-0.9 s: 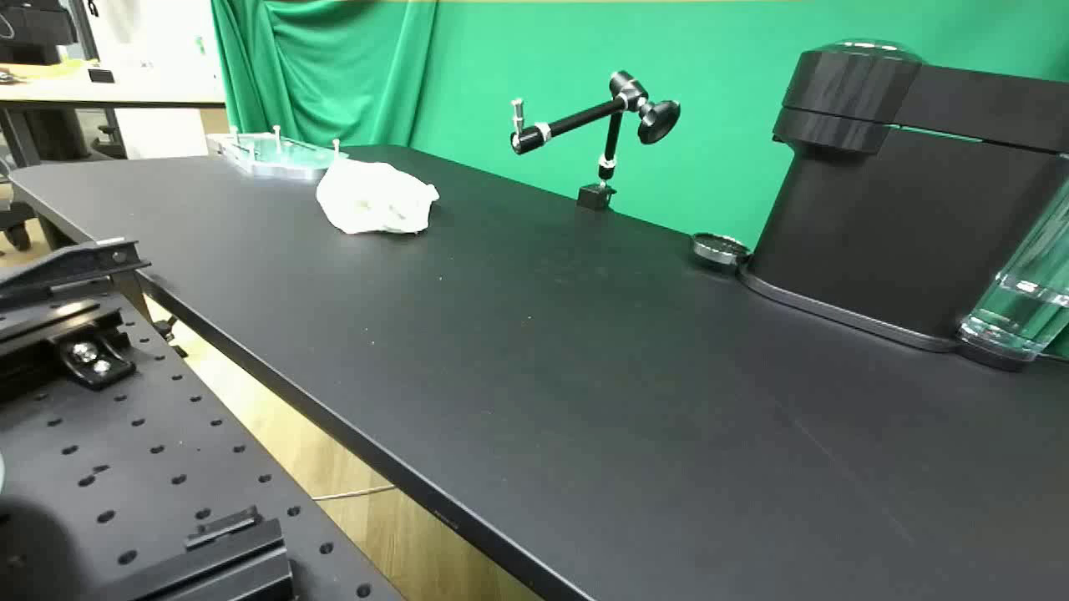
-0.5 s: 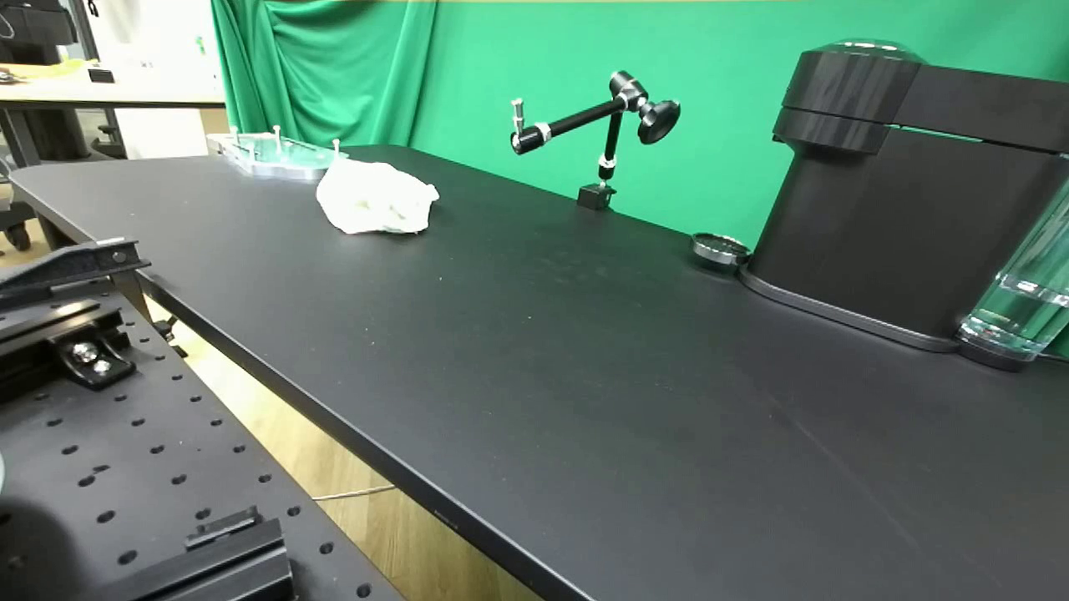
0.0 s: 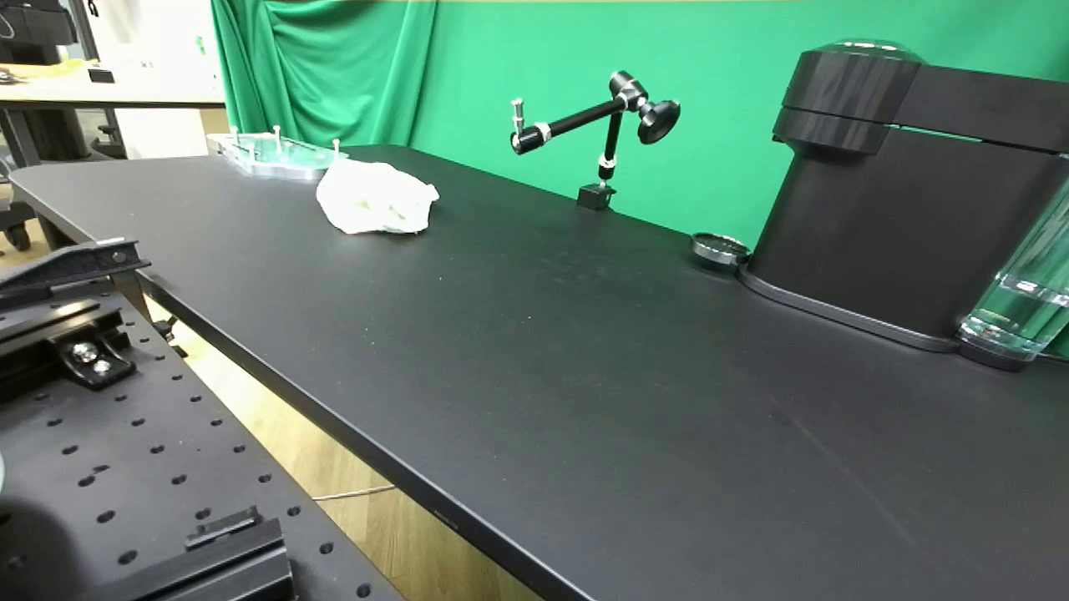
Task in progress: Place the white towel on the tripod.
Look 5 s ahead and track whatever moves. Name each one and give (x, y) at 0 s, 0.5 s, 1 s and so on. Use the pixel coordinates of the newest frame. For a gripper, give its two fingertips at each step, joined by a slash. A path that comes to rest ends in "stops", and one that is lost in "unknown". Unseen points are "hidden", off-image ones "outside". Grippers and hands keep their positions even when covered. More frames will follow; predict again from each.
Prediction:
white towel: (374, 197) (374, 197) (374, 197) (374, 197) (374, 197) (374, 197) (374, 197) (375, 198) (378, 199) (396, 190) (443, 154)
gripper: outside outside outside (434, 77)/(352, 60) (435, 83)/(353, 70) (429, 126)/(354, 126) (425, 166)/(357, 167) (410, 191)/(359, 190) (388, 201)/(373, 200) (399, 181)/(398, 181) (459, 120)/(457, 120)

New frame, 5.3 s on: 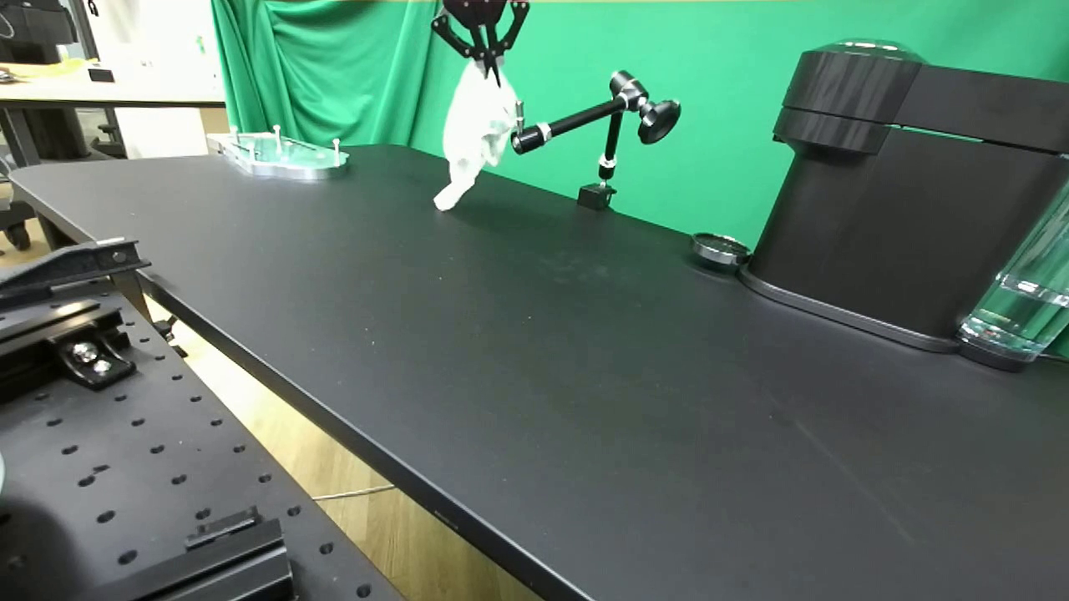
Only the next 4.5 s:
white towel: (476, 129) (526, 101) (545, 90) (541, 106) (538, 121) (535, 136) (533, 146) (530, 150) (515, 157) (514, 157)
gripper: (498, 88)/(496, 88) (552, 59)/(550, 59) (577, 46)/(575, 46) (564, 65)/(562, 65) (565, 84)/(564, 84) (566, 99)/(564, 100) (573, 103)/(558, 107) (597, 70)/(549, 84) (609, 29)/(545, 52) (552, 35)/(489, 45)

